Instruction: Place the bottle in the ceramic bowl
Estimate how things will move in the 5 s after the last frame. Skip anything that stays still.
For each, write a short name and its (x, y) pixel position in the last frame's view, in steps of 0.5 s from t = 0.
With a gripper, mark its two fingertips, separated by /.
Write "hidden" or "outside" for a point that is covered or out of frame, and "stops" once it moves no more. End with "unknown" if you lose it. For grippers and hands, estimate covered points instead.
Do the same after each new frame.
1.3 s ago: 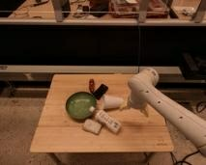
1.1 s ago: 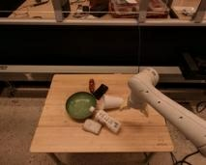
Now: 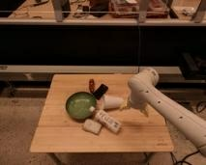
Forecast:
clear plastic bottle with white label: (107, 120) (107, 120) (107, 120) (107, 120) (107, 120) (107, 120) (107, 120) (106, 121) (104, 122) (103, 115) (102, 102)
robot's right gripper: (145, 115)/(122, 110) (145, 115)/(122, 110) (139, 112)/(115, 112) (128, 113)/(106, 121) (123, 110)/(102, 118) (114, 113)/(96, 125) (114, 113)/(96, 125) (112, 111)/(95, 122) (107, 114)/(96, 123) (102, 112)/(100, 113) (100, 100)/(99, 101)

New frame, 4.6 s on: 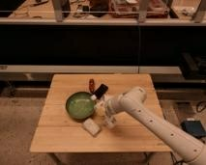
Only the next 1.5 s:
clear plastic bottle with white label: (103, 113) (101, 100) (89, 99) (81, 99)
robot's right gripper: (103, 109)/(102, 110) (97, 98)/(96, 99) (85, 93)/(84, 94) (79, 96)/(70, 104)

